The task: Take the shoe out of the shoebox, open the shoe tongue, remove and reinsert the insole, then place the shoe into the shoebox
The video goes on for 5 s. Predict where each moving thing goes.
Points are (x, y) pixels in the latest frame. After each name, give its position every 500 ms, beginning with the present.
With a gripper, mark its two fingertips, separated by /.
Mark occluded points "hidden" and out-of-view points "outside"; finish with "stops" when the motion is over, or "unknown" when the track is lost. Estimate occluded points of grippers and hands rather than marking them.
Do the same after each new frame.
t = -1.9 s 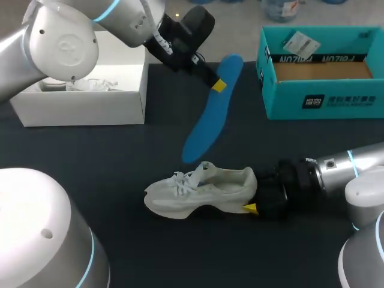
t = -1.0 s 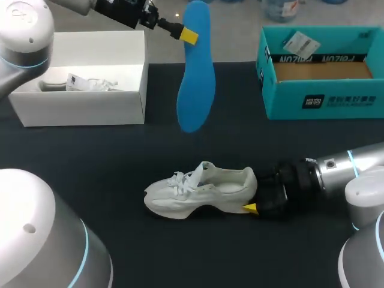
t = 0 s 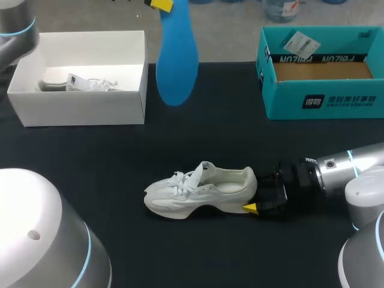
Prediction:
blue and black insole: (177, 37) (175, 32) (175, 31) stops
robot's left gripper: (172, 8)/(171, 8) (170, 4)/(169, 3) (170, 2)/(169, 2) (170, 2)/(169, 2) (170, 2)/(169, 2) (170, 2)/(169, 2) (170, 2)/(169, 2) (170, 2)/(169, 2) (170, 2)/(169, 2) (170, 1)/(170, 0) outside
robot's right gripper: (244, 208)/(242, 185) (244, 208)/(242, 185) (244, 208)/(242, 185) (247, 210)/(246, 184) (258, 207)/(259, 180) (272, 196)/(269, 168) (270, 184)/(268, 158) (271, 181)/(269, 154) (277, 185)/(275, 156) stops

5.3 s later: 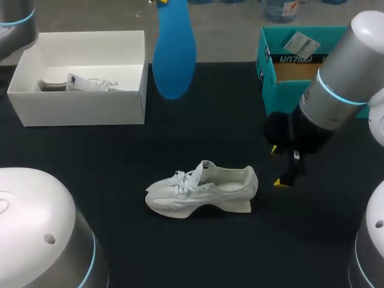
white sneaker: (202, 191) (202, 191) (202, 191) (202, 191) (202, 191) (202, 192) (202, 192) (205, 187) (215, 179) (221, 175) (221, 174)
robot's right gripper: (279, 185)/(276, 156) (269, 177)/(267, 149) (245, 176)/(244, 150) (234, 183)/(234, 157) (231, 184)/(232, 159) (231, 189)/(231, 168) (231, 182)/(231, 179) (232, 174)/(232, 173) (245, 160)/(245, 159) (250, 155)/(250, 153) (250, 155)/(250, 153)

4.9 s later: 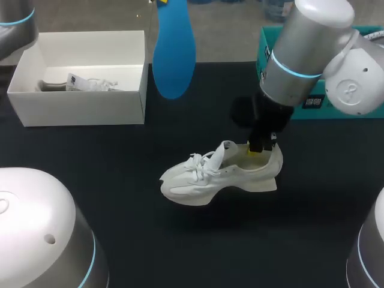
white sneaker: (221, 174) (221, 175) (221, 173) (222, 172) (224, 170) (231, 166) (230, 168) (228, 179) (223, 188) stops
robot's right gripper: (250, 155)/(250, 153) (252, 160)/(253, 159) (254, 171)/(255, 171) (252, 173)/(253, 172) (254, 172)/(255, 171) (254, 176)/(255, 176) (250, 179)/(252, 179) (245, 192)/(247, 192) (237, 206)/(239, 207) (231, 209)/(242, 210) (226, 189)/(259, 195)

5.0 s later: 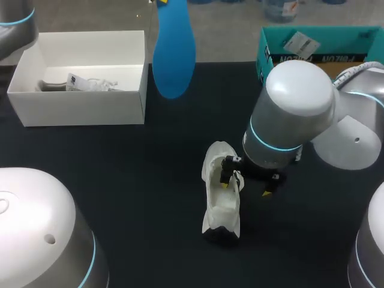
robot's right gripper: (227, 187)/(260, 193) (235, 184)/(269, 191) (229, 175)/(262, 187) (228, 164)/(257, 180) (232, 144)/(252, 163) (230, 136)/(246, 157) (218, 119)/(230, 142) (204, 113)/(213, 134) (197, 108)/(206, 126) stops

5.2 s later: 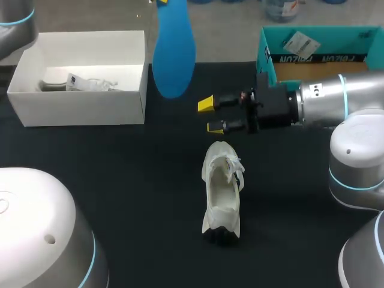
blue and black insole: (174, 29) (160, 45) (147, 61) (135, 76) (128, 85) (121, 94) (121, 108) (133, 118) (135, 121) stops
robot's left gripper: outside (143, 13)/(143, 13) (127, 53)/(126, 54) (126, 58)/(126, 59) (126, 59)/(126, 60) (110, 76)/(110, 77) (108, 106)/(108, 108) (124, 116)/(124, 118) (123, 119)/(123, 121) (123, 119)/(123, 122) (116, 119)/(116, 121)

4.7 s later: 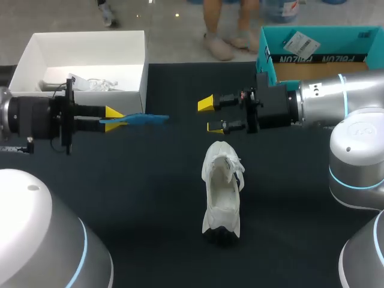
blue and black insole: (135, 119) (130, 123) (143, 128) (157, 131) (156, 133) (169, 132) (181, 131) (192, 128) (194, 125) (195, 119) (196, 118)
robot's left gripper: (123, 118)/(123, 120) (117, 126)/(117, 128) (129, 132)/(129, 134) (142, 137)/(142, 139) (141, 138)/(141, 140) (142, 137)/(142, 138) (165, 136)/(165, 137) (181, 137)/(181, 138) (188, 135)/(187, 136) (189, 133)/(188, 135) (184, 127)/(183, 137)
robot's right gripper: (198, 108)/(207, 127) (198, 108)/(207, 127) (198, 108)/(207, 127) (198, 108)/(207, 127) (198, 108)/(207, 127) (198, 108)/(207, 127) (198, 108)/(207, 127) (198, 108)/(207, 127) (198, 109)/(206, 126) (202, 116)/(203, 120) (202, 117)/(203, 118)

